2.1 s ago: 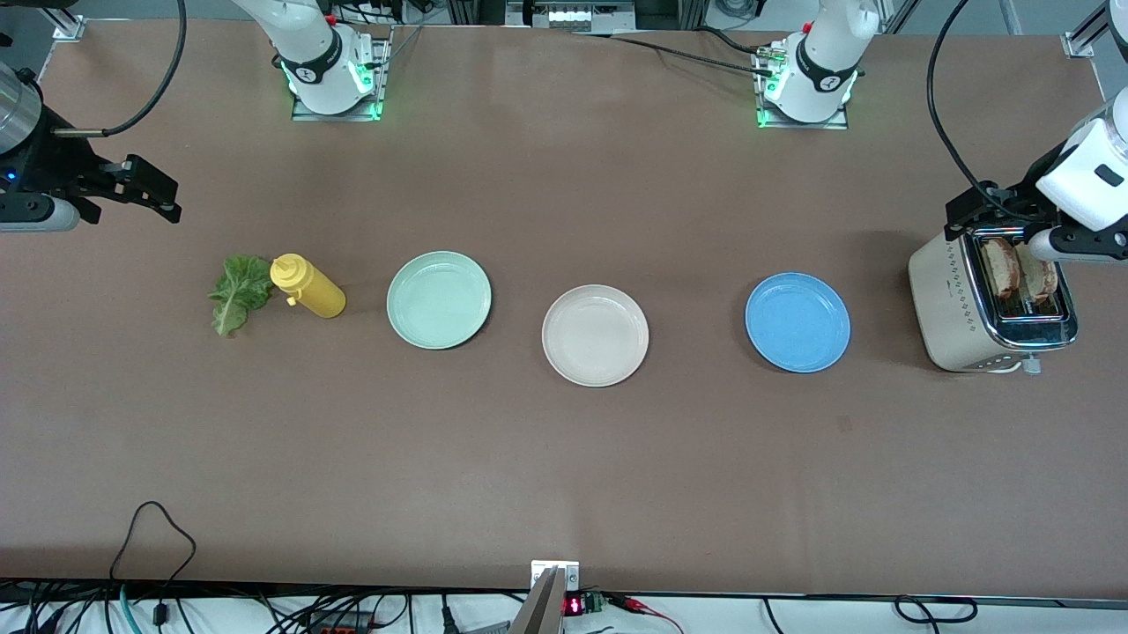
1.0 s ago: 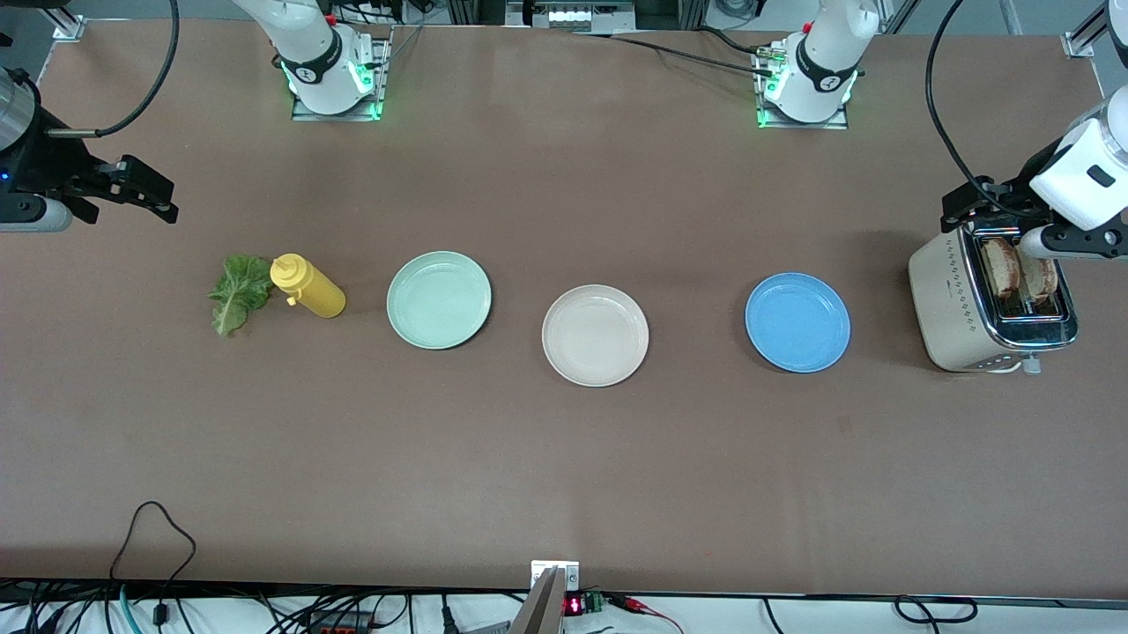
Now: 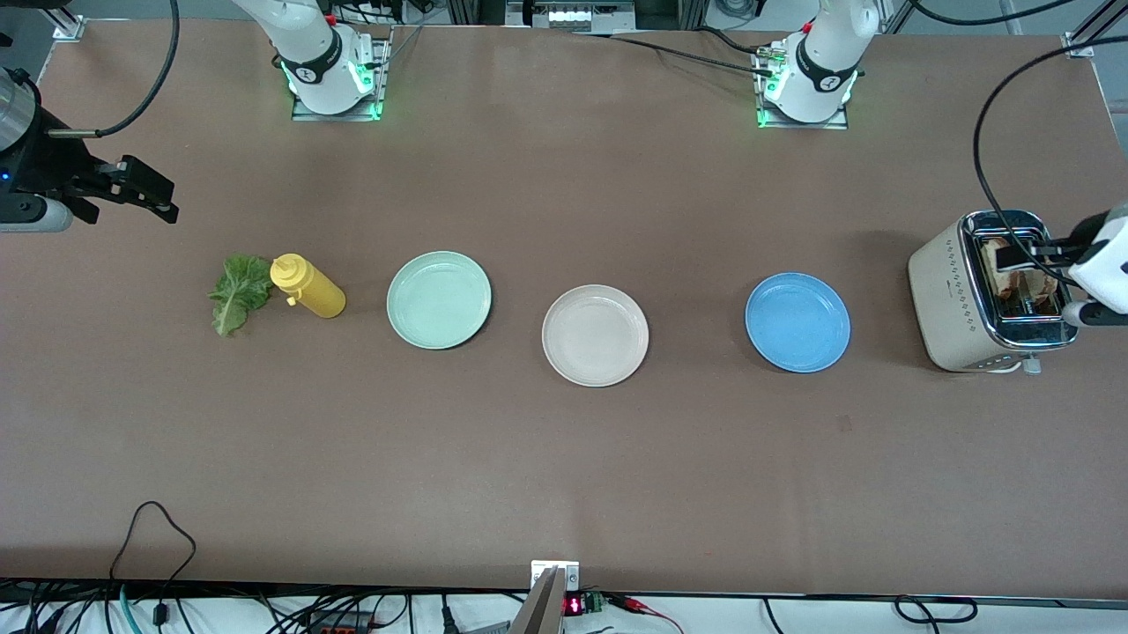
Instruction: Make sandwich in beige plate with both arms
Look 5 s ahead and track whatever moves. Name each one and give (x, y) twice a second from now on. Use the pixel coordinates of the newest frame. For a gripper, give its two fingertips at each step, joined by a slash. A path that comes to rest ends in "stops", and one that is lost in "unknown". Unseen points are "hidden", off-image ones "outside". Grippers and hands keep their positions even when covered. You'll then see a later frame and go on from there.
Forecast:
bread slice: (1001, 269) (1001, 269) (1001, 269) (1001, 269) (1002, 269) (1007, 263) (989, 250) (860, 254) (732, 281) (637, 320) (607, 328)
robot's left gripper: (999, 265)/(1070, 263) (1002, 281)/(1070, 280) (983, 268)/(1041, 267) (987, 270)/(1016, 270) (999, 270)/(1004, 270) (1028, 254)/(1035, 253) (1016, 237)/(1023, 238) (873, 242)/(878, 243) (741, 288)/(744, 289) (657, 321)/(658, 322) (627, 328)/(628, 330)
robot's right gripper: (99, 218)/(172, 217) (99, 218)/(172, 217) (99, 218)/(172, 217) (99, 218)/(172, 217) (99, 218)/(172, 217) (101, 216)/(174, 216) (96, 216)/(168, 217) (98, 227)/(170, 214) (114, 252)/(156, 211) (155, 267)/(171, 212) (193, 292)/(203, 238)

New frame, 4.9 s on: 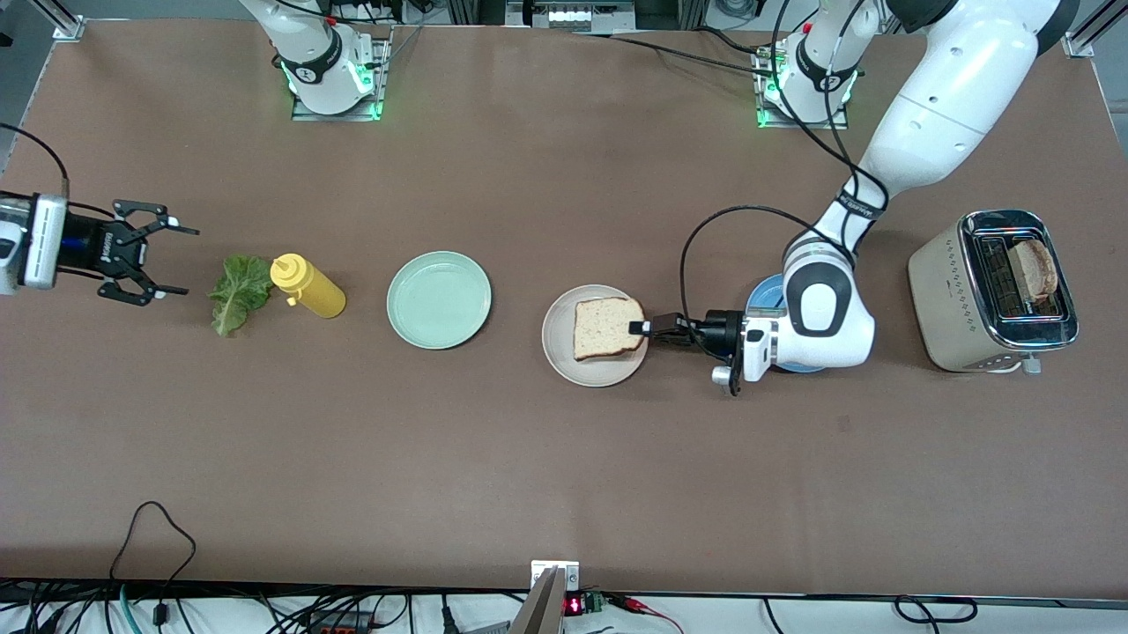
yellow mustard bottle: (308, 285) (308, 285) (308, 285) (308, 285) (308, 285) (308, 285) (308, 290) (307, 295) (313, 307) (338, 337) (377, 359)
robot's left gripper: (630, 328)/(631, 330) (617, 330)/(621, 334) (657, 324)/(673, 349) (715, 303)/(742, 333) (791, 284)/(833, 315) (893, 249)/(956, 276) (962, 256)/(1037, 268) (951, 232)/(1025, 245) stops
robot's right gripper: (188, 289)/(198, 235) (224, 305)/(233, 255) (264, 309)/(273, 264) (283, 310)/(292, 267) (299, 312)/(307, 269) (306, 315)/(314, 271) (316, 316)/(323, 272) (323, 310)/(328, 279) (323, 327)/(327, 301) (341, 356)/(347, 331) (376, 381)/(383, 358)

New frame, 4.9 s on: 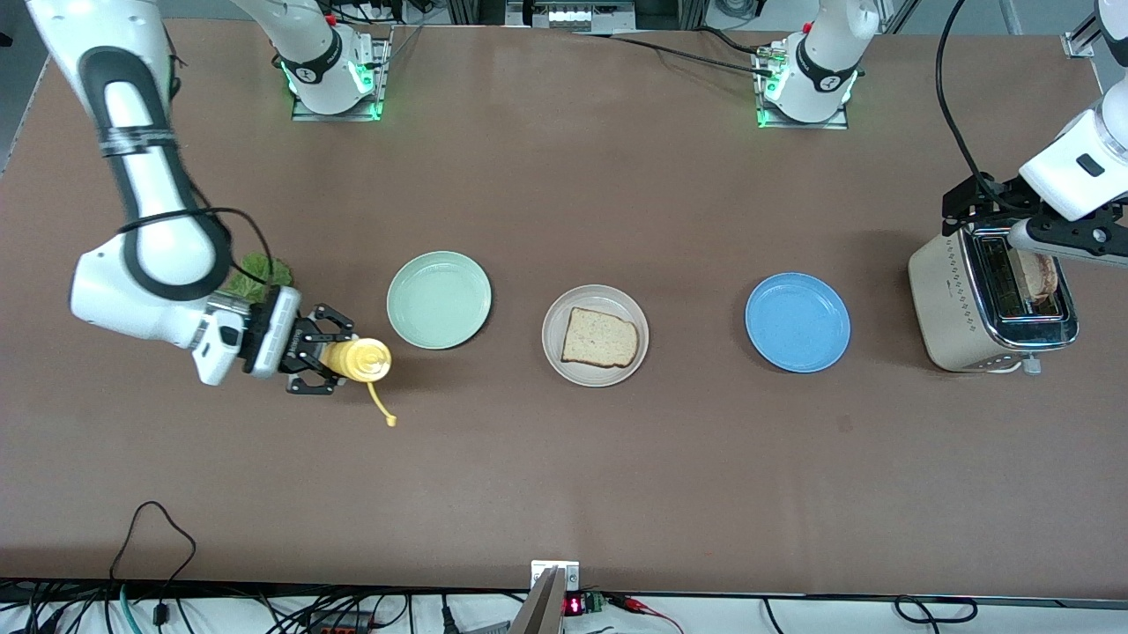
yellow mustard bottle: (356, 359) (434, 357) (479, 343) (510, 328) (532, 322) (531, 327) (499, 324) (455, 303) (383, 278) (321, 266) (314, 272)
robot's right gripper: (362, 376)/(369, 354) (422, 377)/(430, 356) (461, 360)/(470, 340) (489, 341)/(497, 323) (519, 337)/(523, 322) (518, 343)/(521, 328) (485, 346)/(492, 327) (441, 320)/(450, 297) (367, 298)/(373, 272) (321, 285)/(324, 261) (322, 287)/(324, 265)

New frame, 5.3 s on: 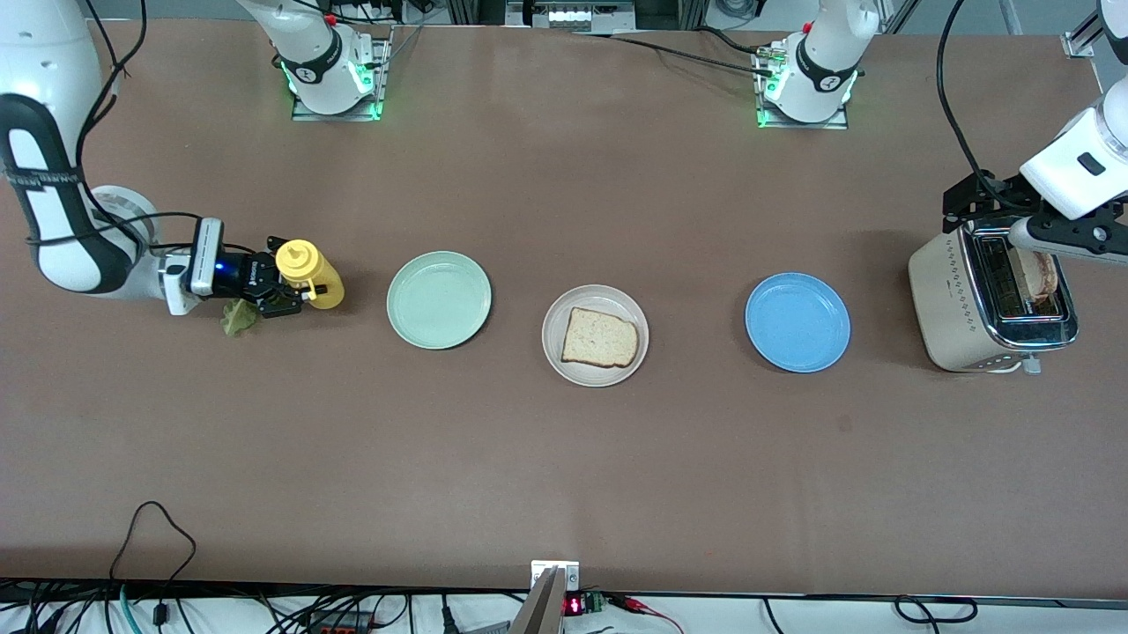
robot's right gripper: (328, 288)/(330, 268) (340, 289)/(342, 270) (340, 290)/(342, 271) (329, 303)/(334, 263) (305, 308)/(313, 264) (254, 297)/(261, 251) (189, 286)/(201, 238) (144, 264)/(179, 229) (136, 261)/(191, 257) (171, 303)/(222, 303) (195, 313)/(241, 314)

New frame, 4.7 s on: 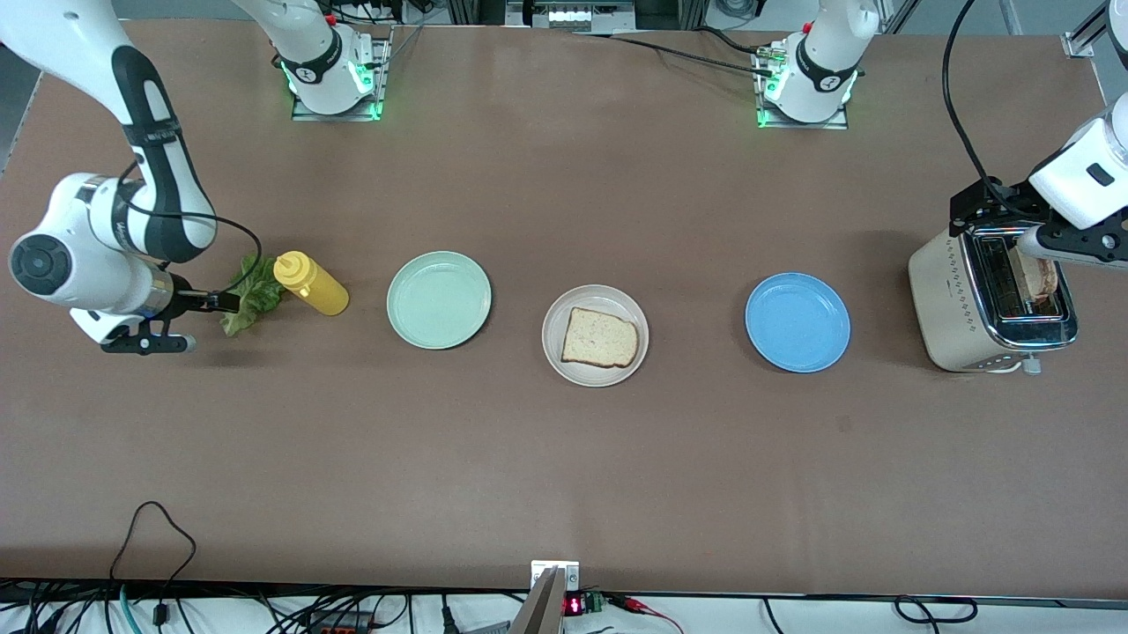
green lettuce leaf: (256, 291) (256, 291) (253, 293) (236, 292) (199, 270) (226, 259) hidden (499, 296) (522, 309) (562, 328) (587, 332)
robot's right gripper: (182, 308)/(231, 308) (200, 314)/(244, 315) (221, 320)/(237, 320) (213, 325)/(216, 324) (165, 303)/(168, 301) (222, 287)/(224, 285) (366, 267)/(367, 264) (493, 282)/(494, 279) (563, 314)/(564, 312) (589, 336)/(589, 334) (605, 335)/(606, 330)

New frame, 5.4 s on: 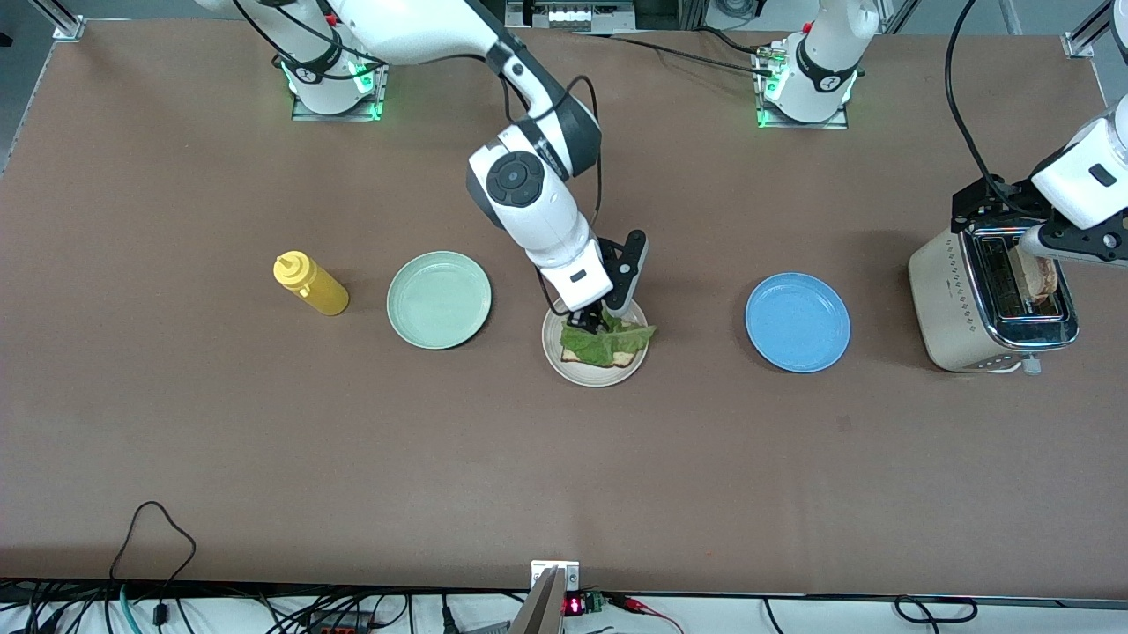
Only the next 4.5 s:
robot's left gripper: (955, 228)/(1028, 239) (955, 228)/(1028, 239) (955, 228)/(1028, 239) (954, 228)/(1027, 239) (978, 251)/(1046, 255) (1056, 268)/(1124, 263) (1023, 272)/(1080, 269) (1030, 266)/(1044, 266) (1041, 264)/(1049, 263) (1075, 241)/(1085, 240)
robot's right gripper: (603, 329)/(613, 300) (521, 324)/(557, 279) (388, 345)/(442, 313) (267, 363)/(328, 344) (194, 347)/(259, 335) (153, 328)/(218, 322) (130, 295)/(196, 293) (123, 251)/(190, 251) (122, 235)/(189, 236) (114, 228)/(183, 229)

